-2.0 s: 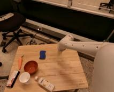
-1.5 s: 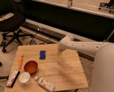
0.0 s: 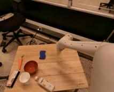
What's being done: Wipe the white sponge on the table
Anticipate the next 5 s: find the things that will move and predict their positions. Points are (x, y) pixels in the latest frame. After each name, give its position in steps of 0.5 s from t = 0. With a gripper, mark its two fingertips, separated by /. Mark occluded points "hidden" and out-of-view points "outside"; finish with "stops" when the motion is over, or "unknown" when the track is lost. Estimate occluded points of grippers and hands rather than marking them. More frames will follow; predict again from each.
robot's right gripper: (56, 54)/(56, 43) (52, 51)/(47, 42) (49, 50)/(40, 43) (49, 50)/(39, 46) (48, 52)/(37, 49) (47, 54)/(36, 51) (46, 55)/(36, 53) (46, 56)/(36, 53) (43, 55)/(39, 54) (43, 55)/(39, 54) (45, 55)/(38, 53)

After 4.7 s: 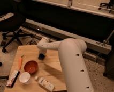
blue sponge: (42, 56) (44, 55) (46, 53) (47, 52) (50, 50) (55, 49) (58, 49) (60, 52) (61, 55) (60, 58) (55, 61)
robot's right gripper: (44, 55)/(38, 54) (45, 55)/(39, 53) (48, 53)/(42, 52) (50, 51)/(44, 50) (52, 50)/(46, 48) (57, 49)/(52, 46) (61, 50)/(56, 47) (64, 52)/(59, 49) (65, 55)/(59, 52) (64, 59)/(58, 56) (58, 60)/(51, 58)

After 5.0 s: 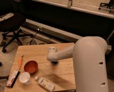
blue sponge: (55, 61) (49, 60) (44, 56) (43, 50) (48, 46) (55, 45) (61, 46) (64, 51) (64, 57) (59, 62) (50, 63)
robot's right gripper: (58, 60)/(51, 58) (52, 61)/(45, 59) (46, 56)/(39, 54) (44, 51)/(38, 49) (51, 46)/(45, 44) (59, 46)/(54, 43) (64, 47)/(59, 44) (67, 53)/(62, 49) (66, 59)/(60, 55) (61, 62)/(55, 59) (52, 63)/(46, 60)

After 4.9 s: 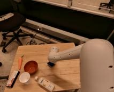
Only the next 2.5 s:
blue sponge: (52, 63) (43, 61) (42, 56) (43, 49) (47, 47) (52, 46)
robot's right gripper: (54, 63)/(47, 60) (45, 61)/(39, 59) (41, 56)/(34, 54) (43, 49)/(37, 47) (49, 47)/(44, 44) (54, 47)/(49, 43)

